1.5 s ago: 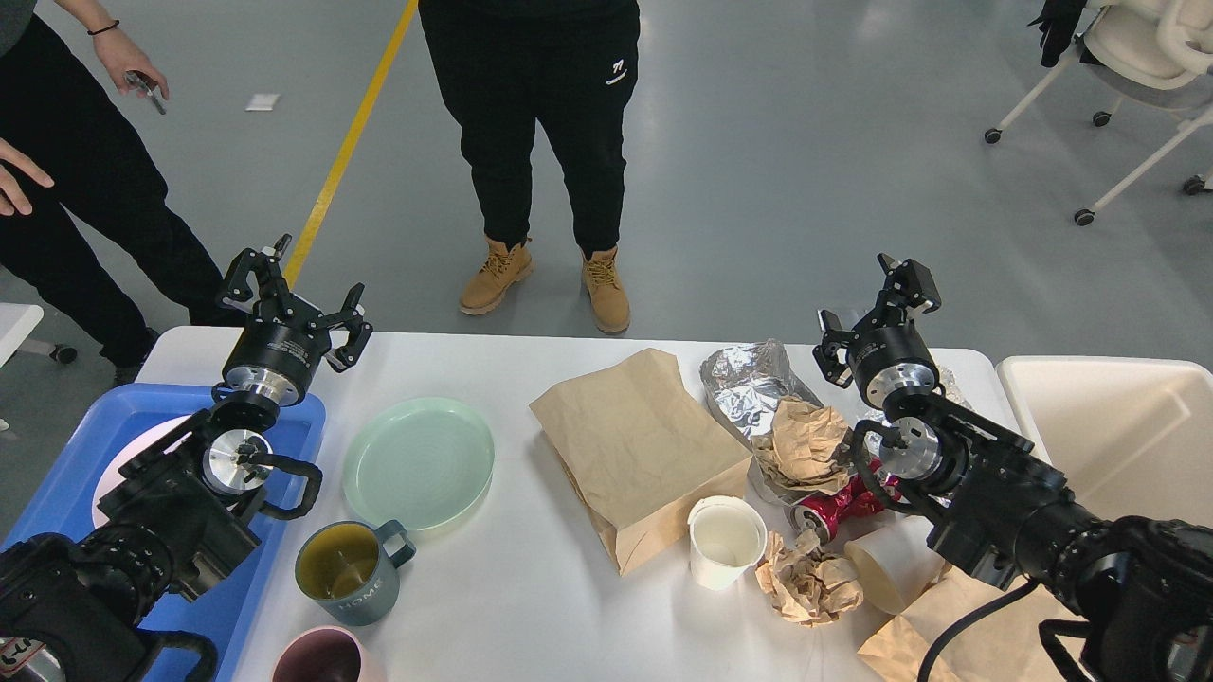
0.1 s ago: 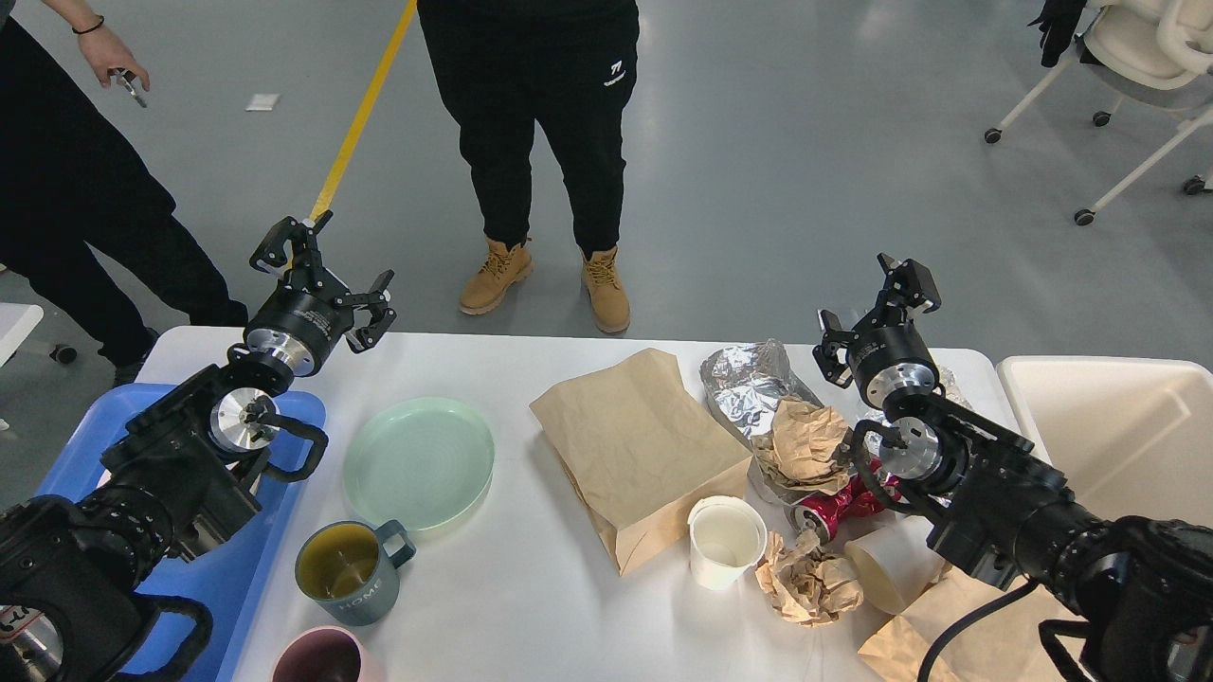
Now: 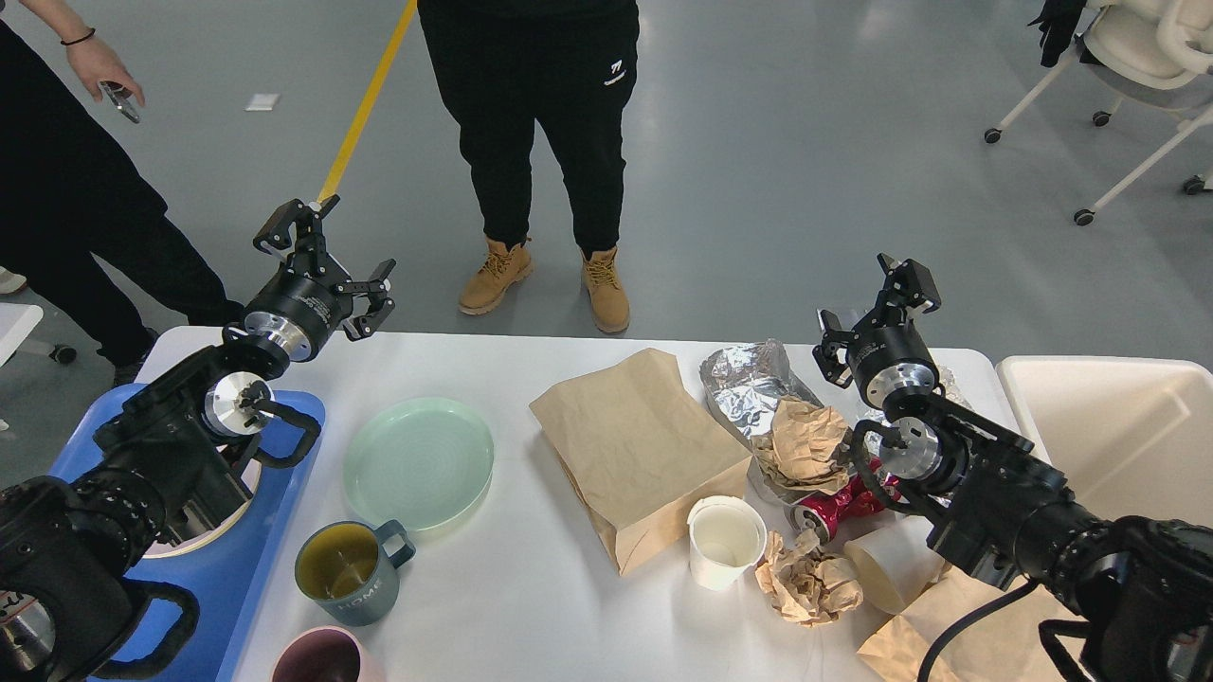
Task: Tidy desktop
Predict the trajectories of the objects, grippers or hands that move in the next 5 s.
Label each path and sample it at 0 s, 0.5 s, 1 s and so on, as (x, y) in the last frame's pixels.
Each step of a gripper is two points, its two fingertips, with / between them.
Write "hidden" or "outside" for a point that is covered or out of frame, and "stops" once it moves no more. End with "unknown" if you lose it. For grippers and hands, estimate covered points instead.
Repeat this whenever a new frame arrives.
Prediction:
robot's left gripper: (336, 201)/(385, 260) (354, 218)/(343, 282) (339, 278)/(270, 309) (371, 399)/(285, 400) (356, 298)/(258, 286) (305, 285)/(193, 273) (329, 408)/(233, 401) (341, 491)/(253, 486) (344, 535)/(258, 527) (344, 562)/(268, 554) (322, 582)/(306, 580)

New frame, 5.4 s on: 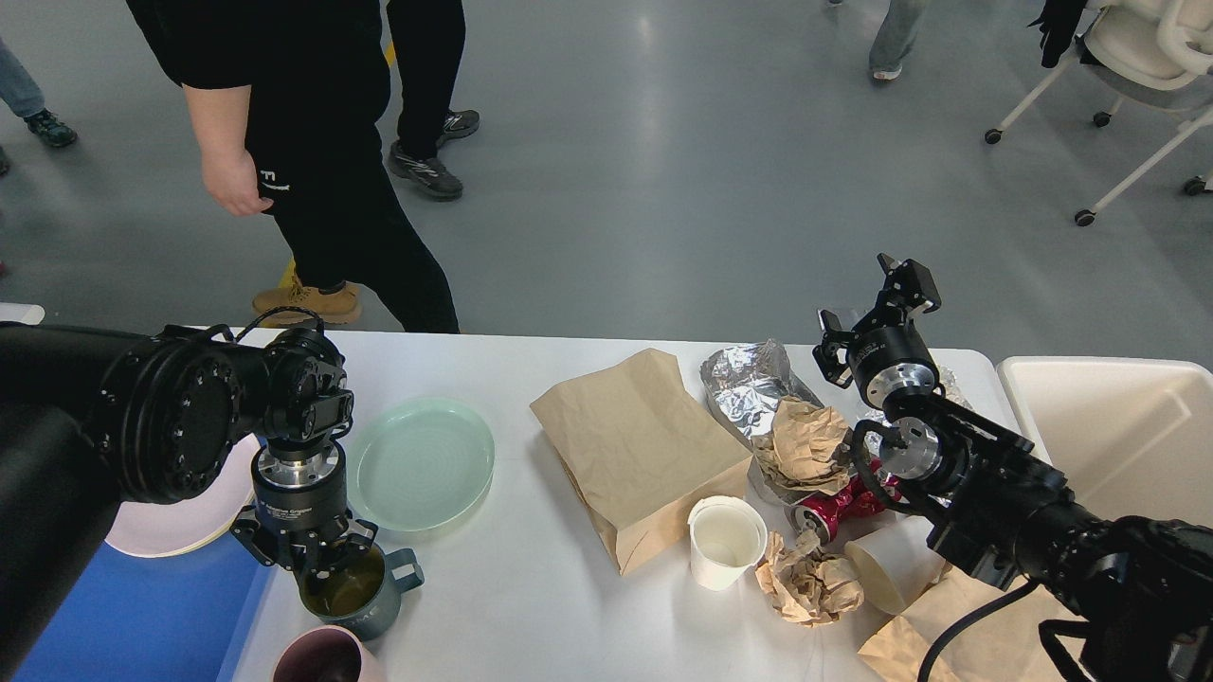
teal mug with yellow interior: (354, 587) (361, 450) (307, 363) (234, 381) (125, 485) (15, 590) (25, 621) stops
robot's left gripper: (311, 580)/(311, 580) (314, 447)/(314, 447) (240, 352)/(240, 352) (178, 375)/(178, 375) (37, 498)/(37, 498) outside outside outside (193, 404)/(96, 408) (311, 330)/(218, 328) (322, 350)/(226, 345)

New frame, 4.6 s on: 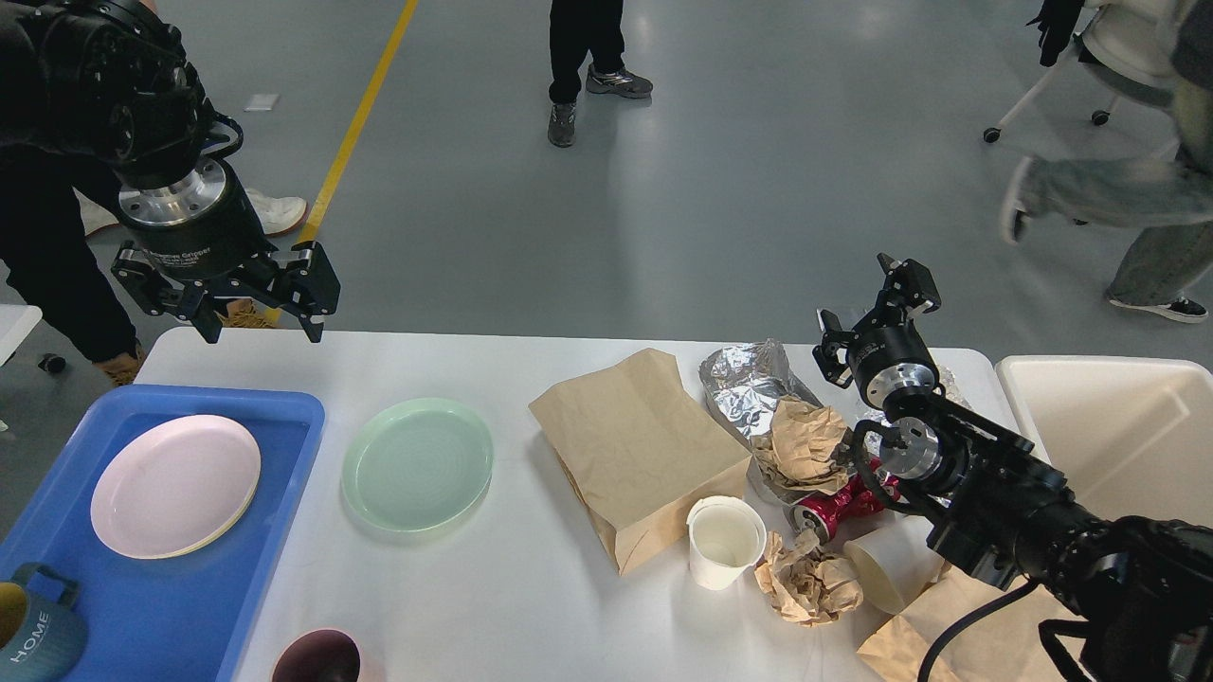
pink mug: (324, 673) (324, 673) (324, 673) (324, 673) (324, 673) (324, 673) (325, 673) (336, 674) (346, 614) (335, 388) (280, 403)
robot's left gripper: (313, 329)/(218, 326) (326, 355)/(231, 349) (318, 519)/(220, 507) (326, 631)/(236, 617) (325, 655)/(237, 640) (310, 662)/(225, 646) (326, 668)/(278, 659) (301, 677)/(301, 677) (306, 598)/(306, 598) (289, 388)/(289, 388) (230, 400)/(230, 400)

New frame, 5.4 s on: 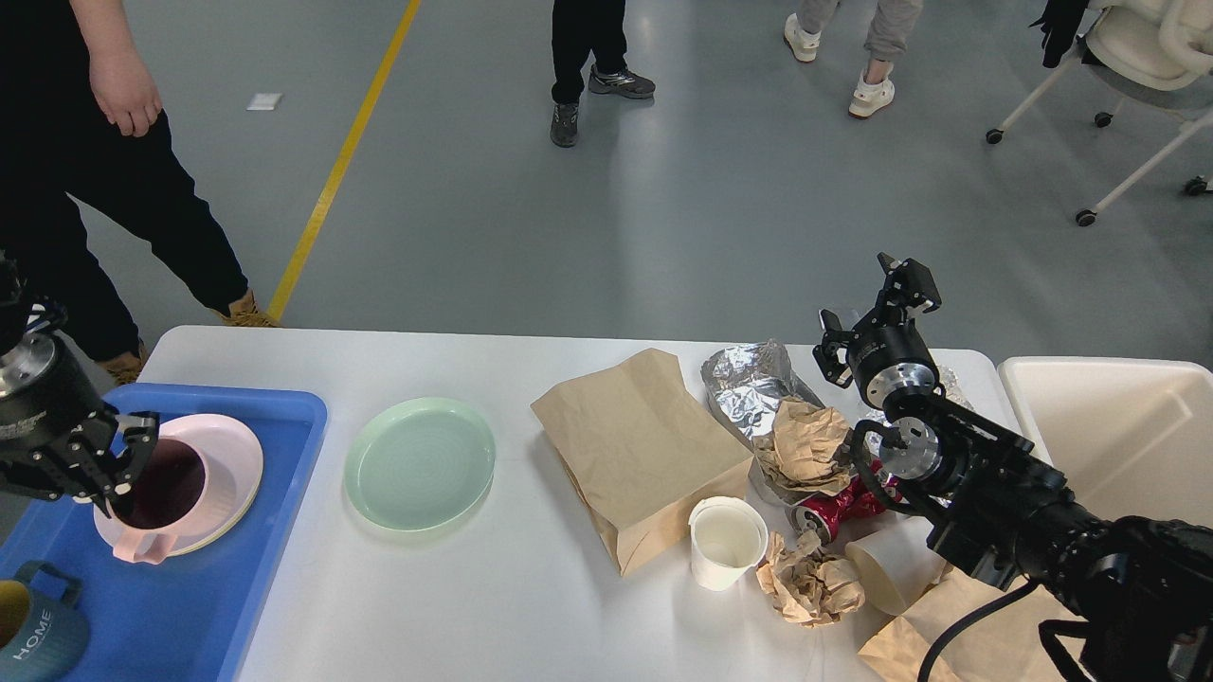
pink mug: (161, 494) (169, 578) (172, 599) stops
robot's left gripper: (118, 503)/(118, 503) (116, 600)/(116, 600) (124, 613)/(121, 614) (148, 604)/(87, 622) (182, 437)/(87, 454) (284, 305)/(187, 300) (314, 321)/(218, 311) (382, 437)/(308, 433) (357, 470)/(284, 466) (384, 489)/(313, 492) (386, 508)/(327, 513)

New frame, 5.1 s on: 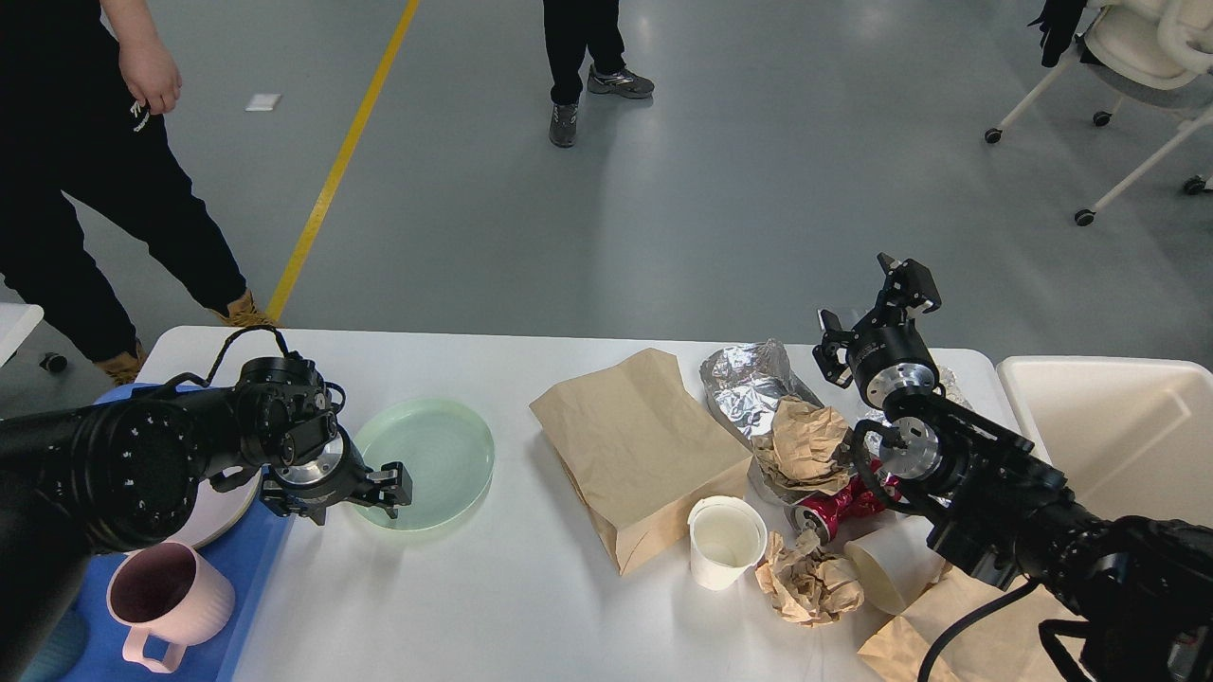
light green plate: (419, 466) (419, 466) (416, 489) (420, 509) (415, 453) (397, 302) (359, 253) (282, 324) (205, 396) (169, 439) (150, 464)
robot's left gripper: (386, 508)/(329, 513) (371, 510)/(341, 513) (352, 525)/(346, 526) (343, 517)/(343, 517) (335, 449)/(335, 449) (301, 279)/(301, 279) (264, 186)/(264, 186) (97, 329)/(97, 329) (79, 446)/(79, 446) (72, 475)/(72, 475) (51, 497)/(50, 498)

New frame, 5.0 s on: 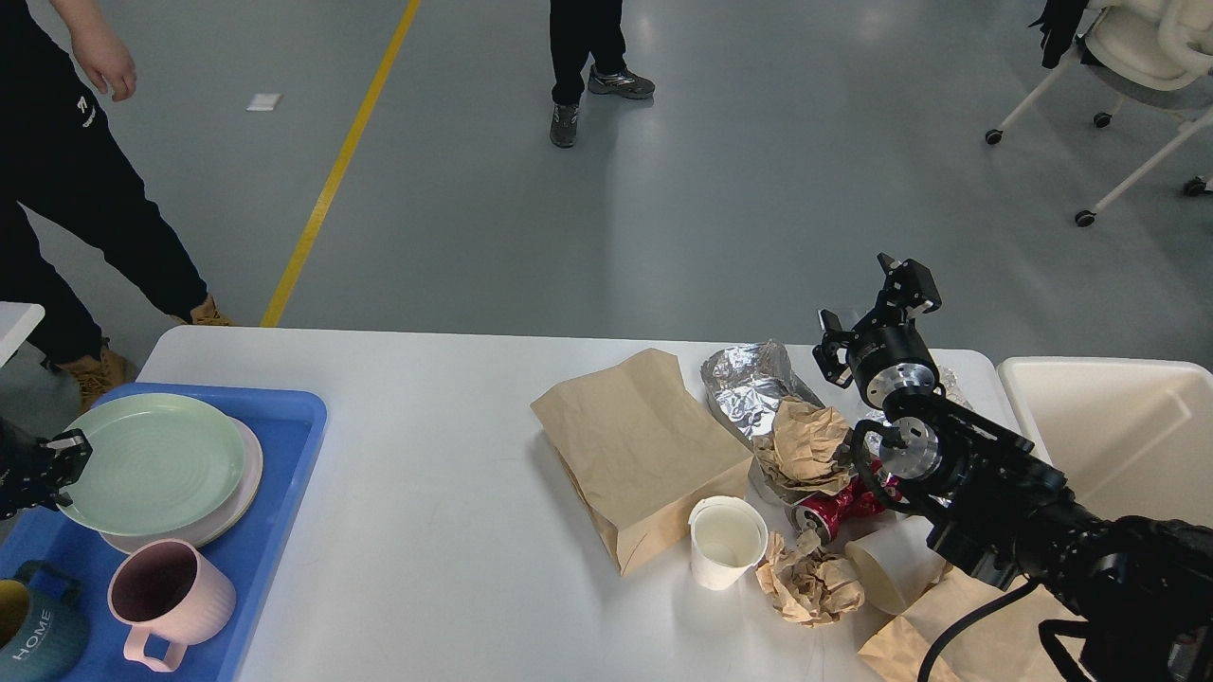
light green plate: (150, 464) (171, 470) (183, 479) stops
robot's left gripper: (51, 497)/(50, 498) (116, 481)/(56, 511) (102, 417)/(20, 460) (102, 228)/(81, 295) outside/(62, 133) (232, 157)/(289, 217) (292, 214)/(349, 267) (288, 223)/(347, 273) (254, 211)/(322, 255) stops

